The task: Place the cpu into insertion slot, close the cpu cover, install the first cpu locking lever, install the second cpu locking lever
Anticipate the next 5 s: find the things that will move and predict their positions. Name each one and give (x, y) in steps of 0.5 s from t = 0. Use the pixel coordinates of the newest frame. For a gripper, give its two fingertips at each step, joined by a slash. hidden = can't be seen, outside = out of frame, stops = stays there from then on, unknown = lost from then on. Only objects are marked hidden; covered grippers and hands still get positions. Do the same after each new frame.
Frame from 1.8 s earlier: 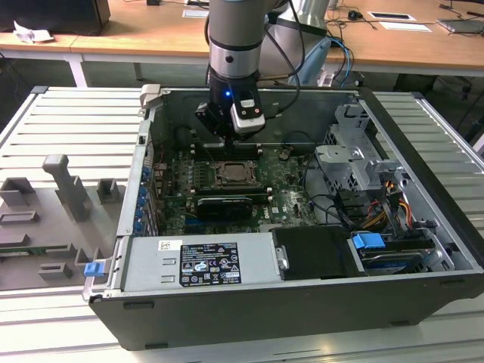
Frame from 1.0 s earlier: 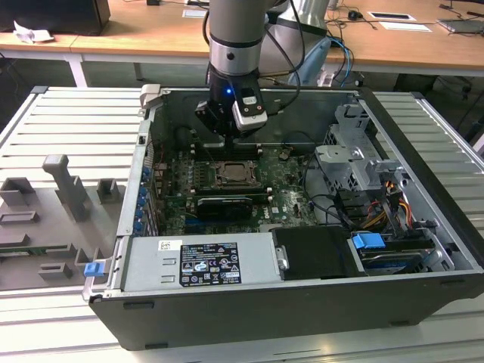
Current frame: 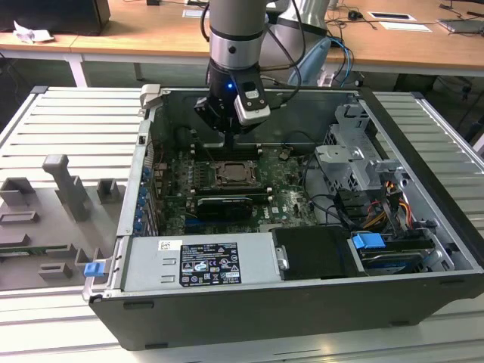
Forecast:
gripper: (229, 150)/(229, 150) (229, 150)/(228, 150) (228, 150)/(228, 150) (228, 150)/(227, 150) (227, 150)/(227, 150) (226, 151)/(225, 151) (218, 151)/(218, 151) (218, 151)/(218, 151) (218, 151)/(218, 151) (217, 151)/(216, 151) (213, 151)/(212, 151)

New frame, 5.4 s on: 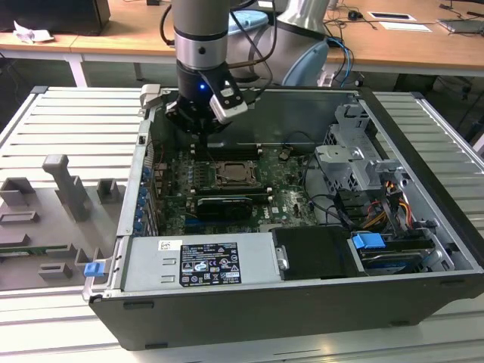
thin metal CPU locking lever: (207, 151) (207, 151) (207, 151) (207, 151) (208, 151) (210, 150) (212, 149) (213, 149) (215, 149) (217, 149) (231, 154)
gripper: (206, 151)/(205, 151) (195, 152)/(195, 152) (194, 151)/(193, 151) (193, 150)/(193, 150) (196, 147)/(195, 147) (200, 147)/(200, 147) (203, 148)/(203, 148) (206, 148)/(206, 148) (209, 148)/(209, 148) (212, 148)/(212, 148) (214, 148)/(214, 148)

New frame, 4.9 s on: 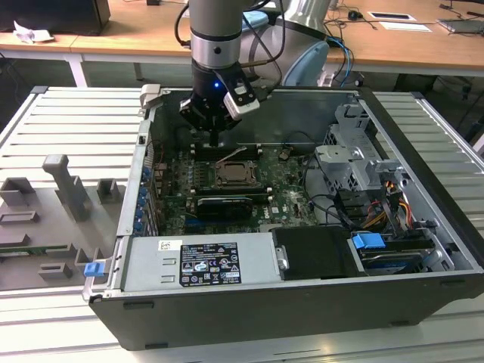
gripper: (214, 148)/(214, 148) (216, 148)/(216, 148) (218, 148)/(218, 148) (220, 148)/(219, 148) (222, 148)/(221, 148) (223, 148)/(223, 148) (225, 148)/(225, 148) stops

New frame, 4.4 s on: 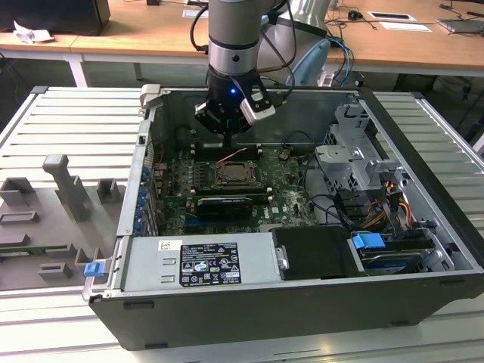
gripper: (227, 149)/(226, 149) (227, 150)/(227, 150) (227, 150)/(227, 150) (227, 150)/(227, 150) (228, 150)/(227, 150) (228, 150)/(228, 150) (228, 151)/(228, 151) (229, 151)/(229, 151) (229, 151)/(229, 151) (233, 153)/(233, 153) (236, 155)/(235, 155)

